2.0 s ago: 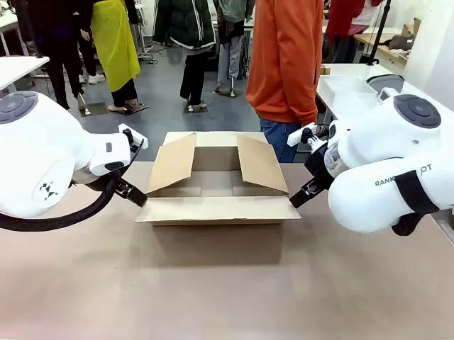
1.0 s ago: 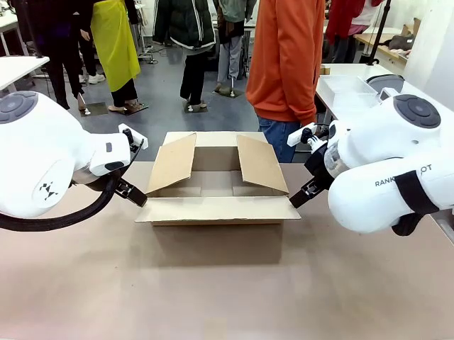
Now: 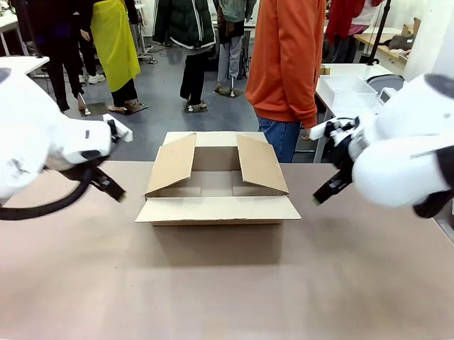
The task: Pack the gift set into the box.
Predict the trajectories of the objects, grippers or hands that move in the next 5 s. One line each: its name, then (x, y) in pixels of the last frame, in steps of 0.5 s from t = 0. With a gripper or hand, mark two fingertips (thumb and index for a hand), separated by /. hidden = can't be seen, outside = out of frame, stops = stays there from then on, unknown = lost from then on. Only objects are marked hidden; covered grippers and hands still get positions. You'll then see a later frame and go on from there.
gray zippered pencil pouch: (385, 84) (385, 84) (385, 84) (381, 79) (371, 67) (356, 78) hidden hidden hidden hidden hidden
hand on the left: (312, 138)/(302, 139) (313, 137)/(302, 139) (307, 138)/(296, 139) (303, 138)/(291, 139) (305, 138)/(294, 139) (306, 139)/(295, 140) (304, 139)/(293, 140) (302, 139)/(290, 141) (300, 139)/(288, 141) (303, 139)/(293, 141) (306, 139)/(297, 141)
hand on the right: outside outside (352, 68)/(354, 68) (384, 74)/(399, 68) (373, 62)/(390, 56) (348, 73)/(361, 72) outside outside outside (356, 68)/(370, 63) (349, 74)/(361, 73)
passerby's hand: outside outside (86, 74)/(81, 80) (129, 67)/(125, 72) (149, 54)/(145, 59) (164, 45)/(160, 50) outside outside outside outside outside
robot's left gripper: (117, 199)/(93, 181) (8, 132)/outside outside outside outside (113, 142)/(94, 141) (135, 143)/(114, 140) (203, 129)/(169, 126) (213, 148)/(179, 146) (215, 146)/(181, 144) (212, 159)/(180, 154)
robot's right gripper: (343, 185)/(320, 200) (414, 164)/(397, 156) outside outside (449, 149)/(440, 122) (321, 160)/(291, 161) (299, 153)/(269, 160) (281, 160)/(251, 168) (291, 165)/(261, 171) stops

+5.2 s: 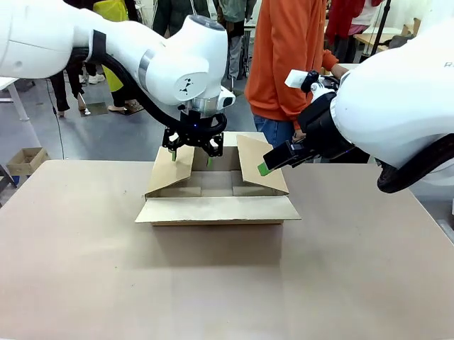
white marker with black cap: hidden hidden hidden hidden hidden hidden hidden (365, 115) (358, 100) hidden hidden
hand on the left: (306, 139)/(297, 141) (299, 138)/(287, 140) (297, 139)/(284, 140) (302, 139)/(291, 141) (307, 139)/(298, 141) (306, 139)/(297, 141) (298, 140)/(287, 142) (294, 141)/(282, 141) (300, 141)/(288, 142) (304, 141)/(292, 142) outside
hand on the right: (345, 79)/(354, 79) outside outside outside (359, 71)/(371, 68) (357, 72)/(369, 71) outside (362, 113)/(367, 118) outside outside outside
robot's left gripper: (210, 164)/(177, 159) (196, 165)/(164, 157) (189, 158)/(157, 151) (171, 143)/(137, 138) (152, 137)/(117, 140) (133, 146)/(102, 157) stops
robot's right gripper: (291, 165)/(261, 171) (291, 165)/(261, 171) (291, 166)/(261, 171) (290, 165)/(261, 171) (290, 165)/(261, 171) (290, 165)/(260, 171) (291, 167)/(261, 172) (276, 145)/(241, 153) (263, 143)/(228, 153) (252, 154)/(221, 165) (262, 156)/(232, 166)

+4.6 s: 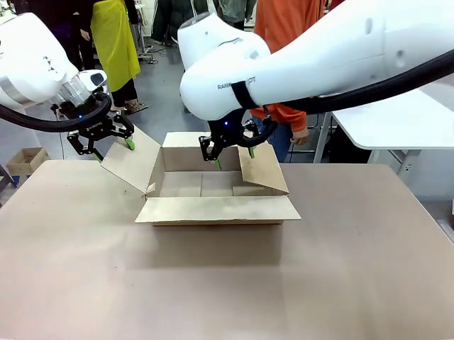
white plastic basket: hidden hidden (348, 91) hidden hidden (321, 89) (316, 93) (305, 95) (262, 89) (220, 108) (212, 158)
gray zippered pencil pouch: hidden hidden hidden hidden hidden (319, 82) (314, 87) (304, 90) (267, 81) (229, 100) (219, 149)
white rectangular digital clock: hidden hidden hidden hidden hidden hidden hidden hidden (262, 90) (243, 111) (236, 164)
white marker with black cap: hidden hidden hidden hidden hidden hidden hidden hidden (219, 92) (195, 114) (183, 165)
black and red pen: hidden hidden hidden hidden hidden hidden hidden hidden (247, 107) (228, 131) hidden
hand on the left: (304, 141)/(292, 142) outside outside outside (316, 69)/(314, 82) (303, 72)/(305, 85) (288, 80)/(291, 93) (277, 84)/(277, 99) (231, 72)/(225, 83) (180, 86)/(171, 94) (166, 137)/(156, 147)
hand on the right: outside outside (343, 103)/(352, 105) outside outside outside outside outside (288, 78)/(288, 97) (269, 98)/(273, 112) (261, 145)/(268, 153)
robot's right gripper: (252, 157)/(221, 167) (266, 154)/(237, 165) (290, 138)/(259, 149) (321, 143)/(287, 145) (327, 160)/(296, 154) stops

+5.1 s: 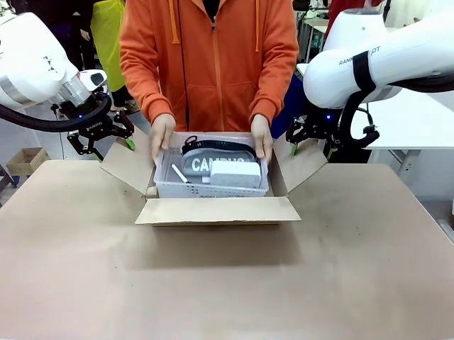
brown cardboard box: (216, 178) (216, 178) (216, 178) (218, 178) (219, 178) (219, 178) (218, 180) (218, 182) (218, 184) (218, 187) (217, 193)
white plastic basket: (211, 169) (214, 178) (215, 181) (215, 181) (215, 181) (215, 181) (215, 181) (215, 181) hidden hidden hidden
gray zippered pencil pouch: (219, 159) (220, 172) (220, 177) (220, 177) (220, 177) (220, 177) (220, 177) (220, 177) (220, 177) (220, 177) hidden
white rectangular digital clock: (236, 175) (237, 185) (238, 188) (238, 188) (238, 188) (238, 188) (238, 188) (238, 188) (238, 188) (238, 188) hidden
white marker with black cap: (182, 176) (184, 189) (185, 195) (185, 195) (185, 195) (185, 195) (185, 195) hidden hidden hidden hidden
hand on the left: (165, 148)/(155, 159) (180, 144)/(167, 156) (183, 140)/(172, 150) outside (163, 149)/(160, 157) (148, 144)/(149, 153) (153, 142)/(157, 155) (171, 151)/(176, 171) (137, 168)/(157, 191) (118, 180)/(145, 205) (165, 173)/(155, 197)
hand on the right: (260, 156)/(268, 161) (253, 146)/(267, 157) (256, 140)/(267, 150) outside (268, 144)/(274, 152) (281, 136)/(289, 145) (277, 135)/(281, 147) (249, 146)/(248, 159) (247, 147)/(252, 156) (243, 148)/(253, 153) (225, 153)/(235, 155)
robot's left gripper: (133, 148)/(103, 160) (133, 148)/(103, 160) (133, 148)/(103, 160) (110, 125)/(92, 146) (22, 134)/(40, 166) stops
robot's right gripper: (326, 157)/(295, 152) (326, 157)/(295, 152) (326, 157)/(295, 152) (340, 128)/(317, 109) (392, 158)/(399, 124) (390, 150)/(397, 115) stops

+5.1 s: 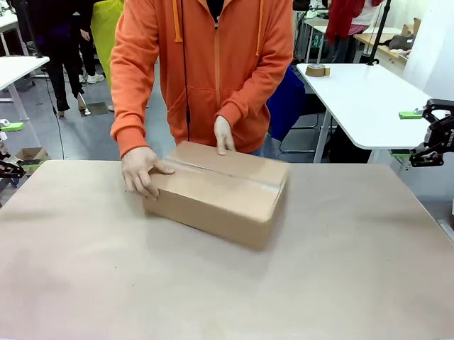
brown cardboard box: (216, 194) (214, 206) stops
hand on the left: (174, 171)/(157, 195) (192, 155)/(166, 171) (194, 156)/(167, 169) (192, 155)/(166, 171) (193, 155)/(166, 171) (193, 155)/(166, 171) (193, 155)/(166, 171) (193, 155)/(166, 171) (193, 156)/(166, 171) (197, 154)/(174, 166) (203, 151)/(187, 159)
hand on the right: (221, 154)/(232, 156) (244, 173)/(261, 184) (243, 167)/(259, 180) (240, 156)/(256, 172) (240, 156)/(257, 172) (241, 156)/(257, 172) (242, 156)/(257, 172) (241, 156)/(257, 172) (241, 156)/(256, 172) (242, 155)/(255, 168) (243, 151)/(254, 160)
robot's left gripper: (21, 131)/(38, 164) (21, 131)/(38, 164) (22, 131)/(38, 164) (109, 134)/(121, 154) (126, 141)/(137, 155) (155, 132)/(161, 132) (182, 158)/(187, 143) (190, 182)/(194, 161) (195, 192)/(198, 171) (194, 192)/(197, 172) (192, 191)/(196, 171)
robot's right gripper: (391, 152)/(398, 117) (391, 152)/(398, 117) (390, 151)/(396, 117) (281, 138)/(275, 118) (266, 146)/(259, 133) (238, 133)/(238, 140) (230, 146)/(234, 167) (223, 164)/(227, 181) (225, 171)/(229, 186) stops

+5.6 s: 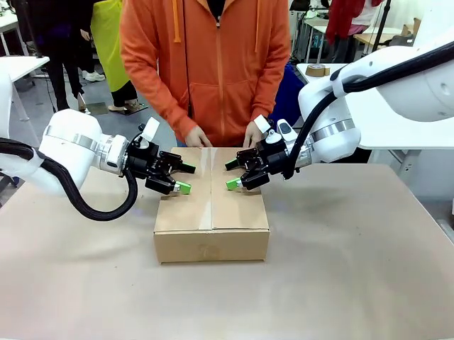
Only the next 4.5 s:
brown tape roll: (316, 70) (316, 70) (316, 70) (316, 62) (266, 66) (231, 77) (235, 90) (222, 101) (219, 110) (220, 118)
hand on the left: (211, 147)/(202, 150) (230, 146)/(217, 147) (248, 145)/(231, 144) (271, 107)/(268, 115) (260, 62)/(272, 71) (218, 73)/(217, 79) (207, 71)/(203, 80) (210, 171)/(203, 176) (212, 213)/(204, 216) (214, 239)/(205, 242)
hand on the right: (245, 147)/(252, 151) (278, 109)/(286, 110) (311, 71)/(319, 69) (314, 58)/(318, 59) (274, 69)/(269, 78) (232, 68)/(242, 84) (232, 69)/(239, 87) (216, 89)/(227, 106) (213, 101)/(224, 116) (212, 110)/(223, 123)

